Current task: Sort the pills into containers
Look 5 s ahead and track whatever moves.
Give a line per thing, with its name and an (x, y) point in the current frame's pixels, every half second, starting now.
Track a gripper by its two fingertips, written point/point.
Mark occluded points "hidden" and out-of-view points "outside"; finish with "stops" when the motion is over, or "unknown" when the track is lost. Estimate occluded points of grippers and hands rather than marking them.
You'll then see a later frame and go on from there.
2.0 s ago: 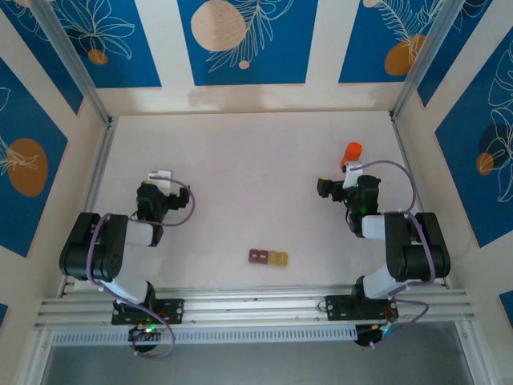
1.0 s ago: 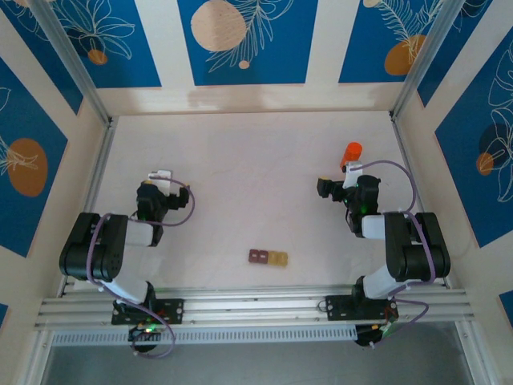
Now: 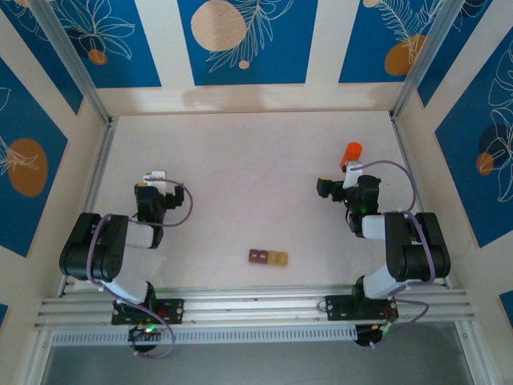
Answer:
red and yellow pill organizer: (269, 257) (269, 257) (269, 257) (269, 257) (269, 257) (268, 257) (268, 257) (268, 249) (268, 227) (267, 201) (268, 205)
robot's left gripper: (149, 183)/(177, 183) (147, 177)/(177, 177) (135, 190)/(165, 180) (152, 210)/(179, 204) (157, 208)/(184, 203) (158, 207)/(184, 202) (158, 207)/(184, 202) (158, 207)/(184, 202) (158, 207)/(184, 202) (160, 207)/(186, 202) (174, 209)/(198, 208)
robot's right gripper: (322, 178)/(347, 176) (313, 166)/(340, 162) (256, 199)/(267, 172) (264, 244)/(264, 219) (273, 264)/(271, 246) (276, 265)/(273, 248) (277, 261)/(274, 244) (274, 262)/(271, 248) (275, 241)/(274, 231) (271, 205)/(270, 196) (274, 211)/(271, 198)

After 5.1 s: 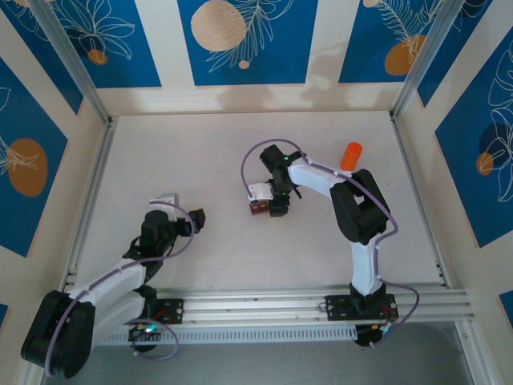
robot's left gripper: (176, 210)/(200, 209) (183, 203)/(207, 205) (191, 195)/(215, 198) (192, 188)/(218, 193) (193, 188)/(218, 194) (193, 188)/(219, 194) (196, 190)/(221, 196) (221, 193)/(238, 203) (237, 191)/(247, 207) (238, 201)/(245, 220) (244, 202)/(249, 220)
robot's right gripper: (274, 212)/(271, 197) (273, 193)/(278, 176) (286, 184)/(299, 185) (277, 197)/(289, 198) (271, 206)/(283, 206) (271, 206)/(283, 206) (272, 207)/(282, 206) stops

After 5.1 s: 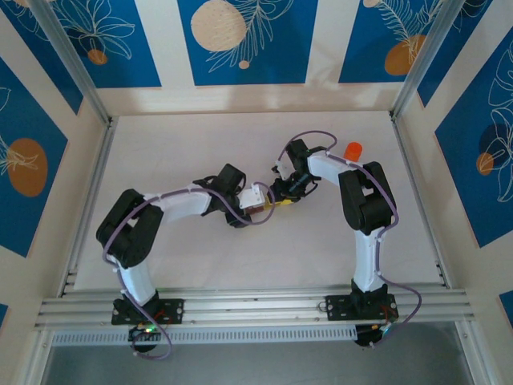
robot's left gripper: (244, 202)/(249, 220) (246, 201)/(250, 219) (248, 198)/(252, 215) (248, 200)/(252, 216) (248, 202)/(252, 214) (244, 200)/(248, 210) (237, 179)/(244, 190) (234, 176)/(241, 187) (239, 171)/(248, 185) (242, 182)/(251, 196) (241, 181)/(251, 194)

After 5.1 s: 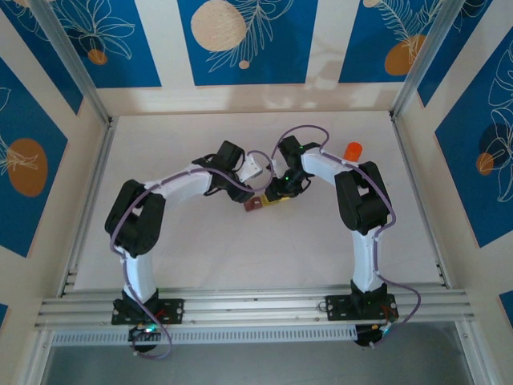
robot's left gripper: (240, 181)/(250, 194) (235, 184)/(245, 196) (235, 181)/(245, 193) (231, 161)/(243, 174) (223, 168)/(238, 183) (200, 165)/(220, 180) (176, 177)/(200, 195) (180, 187)/(204, 206) stops
robot's right gripper: (270, 202)/(278, 200) (270, 202)/(278, 200) (269, 202)/(278, 200) (270, 202)/(279, 200) (273, 199)/(284, 197) (303, 167)/(317, 165) (345, 147)/(362, 149) (345, 145)/(364, 148) (345, 148)/(364, 151) (343, 152)/(360, 155) (344, 153)/(358, 155)

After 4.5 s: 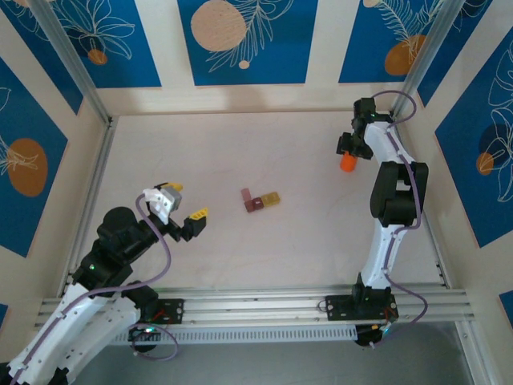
orange pill bottle: (350, 157) (349, 157) (349, 156) (323, 158) (298, 160) (281, 164) (271, 170) (269, 172) (269, 174) stops
robot's left gripper: (183, 187)/(206, 207) (183, 187)/(207, 207) (188, 187)/(210, 208) (208, 178)/(227, 197) (251, 170)/(265, 197) (263, 161)/(275, 191) (265, 164)/(276, 193) (268, 163)/(278, 190) (270, 168)/(278, 191) (273, 174)/(277, 190) (273, 176)/(277, 192)
robot's right gripper: (343, 152)/(360, 155) (344, 153)/(358, 155) (344, 152)/(356, 154) (326, 140)/(340, 139) (296, 158)/(309, 153) (279, 168)/(290, 161) (272, 173)/(283, 166) (270, 175)/(281, 168) (270, 178)/(281, 171) stops

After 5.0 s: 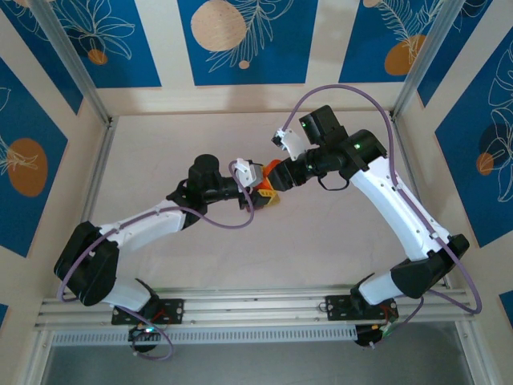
orange pill bottle: (269, 176) (268, 172) (265, 164) (264, 161) (265, 163) (265, 164) (262, 172) (258, 181) (256, 186) (256, 183) (255, 179)
robot's left gripper: (273, 176)/(277, 192) (272, 178)/(277, 193) (266, 165)/(273, 178) (266, 163)/(274, 175) (268, 165)/(275, 177) (268, 167)/(275, 179) (264, 171)/(271, 184) (261, 182)/(267, 197) (262, 187)/(266, 202) (260, 181)/(265, 195) (257, 178)/(264, 193)
robot's right gripper: (271, 181)/(283, 173) (273, 180)/(288, 169) (275, 159)/(294, 153) (258, 151)/(277, 145) (260, 151)/(277, 146) (258, 159)/(273, 153) (257, 166)/(269, 159) (257, 187)/(263, 174) (253, 197)/(259, 175) (256, 195)/(266, 169) (254, 180)/(269, 159)

